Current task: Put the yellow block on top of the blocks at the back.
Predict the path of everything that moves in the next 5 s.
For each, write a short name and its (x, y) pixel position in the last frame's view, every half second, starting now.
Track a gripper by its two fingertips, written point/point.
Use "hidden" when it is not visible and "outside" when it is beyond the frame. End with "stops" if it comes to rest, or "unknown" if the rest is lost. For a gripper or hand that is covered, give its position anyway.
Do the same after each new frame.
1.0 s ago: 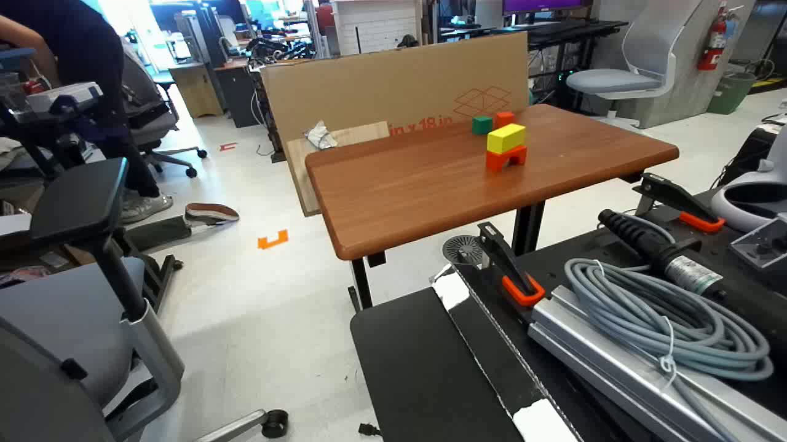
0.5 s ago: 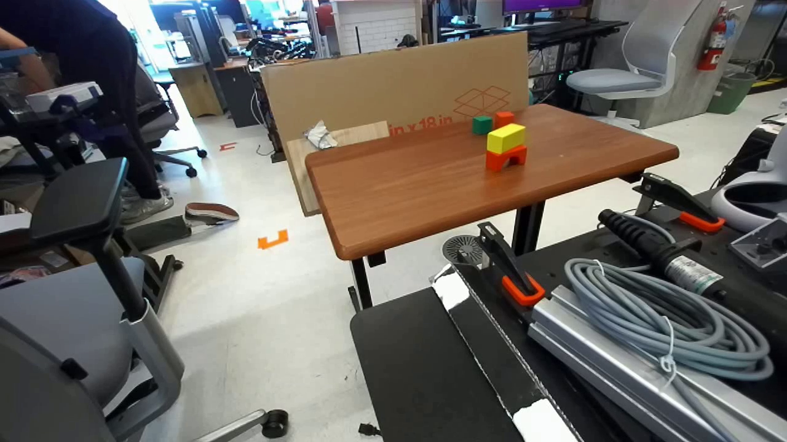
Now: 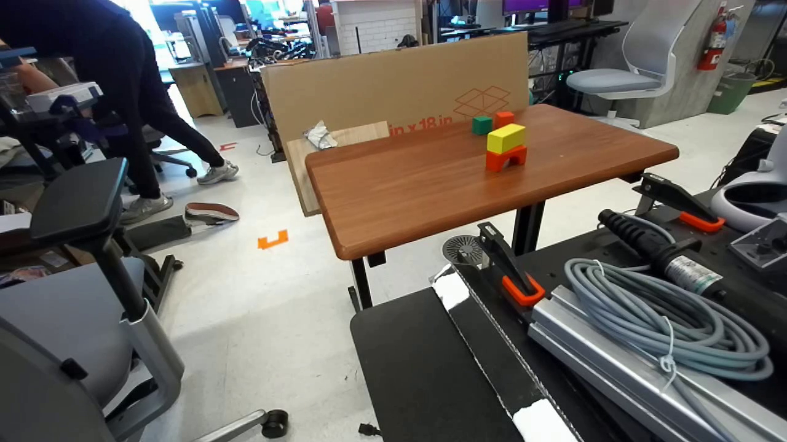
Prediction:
yellow rectangular block: (505, 139) (505, 139) (505, 139) (505, 139) (505, 139) (508, 128) (513, 104) (518, 81) (508, 77) (498, 91) (498, 97)
gripper: (601, 14)/(560, 22) (565, 73)/(529, 89) (551, 105)/(516, 122) (540, 117)/(506, 135) (524, 128)/(491, 145) (520, 131)/(493, 146) (524, 125)/(500, 137) (534, 82)/(506, 88) (523, 77)/(495, 83) (513, 91)/(486, 96) (512, 96)/(486, 102)

